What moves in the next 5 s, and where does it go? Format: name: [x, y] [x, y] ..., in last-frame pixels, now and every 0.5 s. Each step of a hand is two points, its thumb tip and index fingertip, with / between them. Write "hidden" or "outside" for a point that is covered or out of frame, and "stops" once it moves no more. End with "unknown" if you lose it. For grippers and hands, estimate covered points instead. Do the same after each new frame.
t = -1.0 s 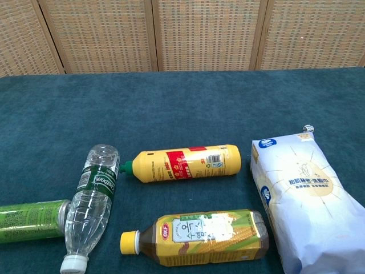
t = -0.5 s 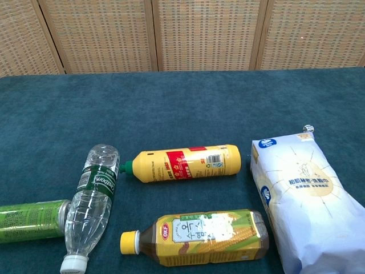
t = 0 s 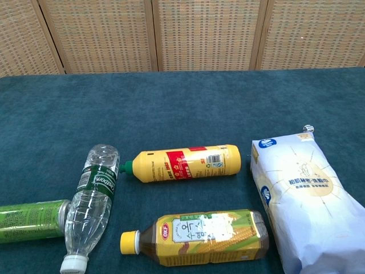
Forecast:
robot hand: outside outside outside outside [351, 83]/[334, 53] [341, 96]/[328, 74] [327, 113]/[317, 94] [315, 124]/[305, 107] [311, 130]/[303, 114] [315, 132]/[307, 116] [314, 134]/[308, 120]

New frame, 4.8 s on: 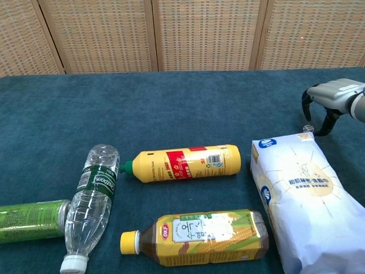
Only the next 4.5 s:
small white die: [309, 130] [309, 130] [309, 130] [309, 130] [311, 132] [312, 128] [316, 109] [327, 77] [333, 66] [241, 132]
robot hand: [315, 134]/[309, 120] [313, 134]/[307, 121] [312, 134]/[306, 123] [313, 134]/[308, 126] [314, 134]/[310, 127] [315, 131]/[312, 123] [318, 113]/[316, 104] [329, 81]/[327, 71] [340, 67]/[334, 53] [346, 77]/[332, 56]

